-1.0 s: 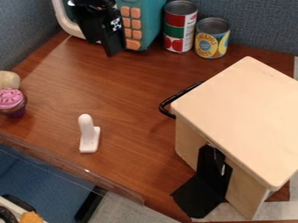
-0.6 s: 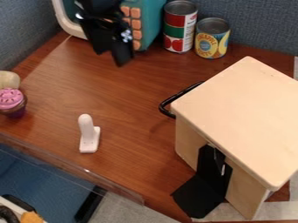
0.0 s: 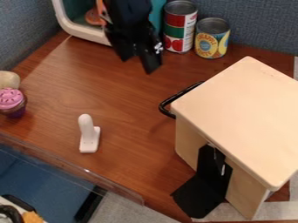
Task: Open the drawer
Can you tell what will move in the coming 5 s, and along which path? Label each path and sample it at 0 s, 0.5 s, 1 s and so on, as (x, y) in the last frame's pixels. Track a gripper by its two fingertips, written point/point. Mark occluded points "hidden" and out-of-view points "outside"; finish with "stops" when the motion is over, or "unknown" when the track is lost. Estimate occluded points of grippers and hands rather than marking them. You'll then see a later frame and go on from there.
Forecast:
wooden drawer with red front and black handle: (234, 131) (234, 131) (234, 131) (234, 131) (230, 127) (218, 117) (207, 107) (201, 102) (199, 100) stops
black robot gripper: (125, 61)/(150, 73) (147, 73)/(171, 86) (154, 85)/(178, 97) (159, 95)/(180, 104) (163, 99)/(172, 101) (154, 88)/(162, 89) (145, 77)/(152, 76) (141, 72)/(148, 70) (140, 70)/(147, 68) (140, 70)/(147, 68) (134, 67)/(143, 69)

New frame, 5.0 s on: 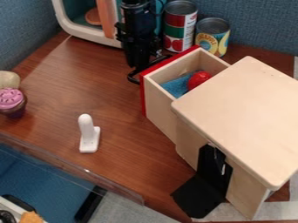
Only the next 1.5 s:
black robot gripper: (134, 67)/(143, 69) (135, 56)/(151, 63) (136, 46)/(158, 56) (137, 36)/(166, 50)

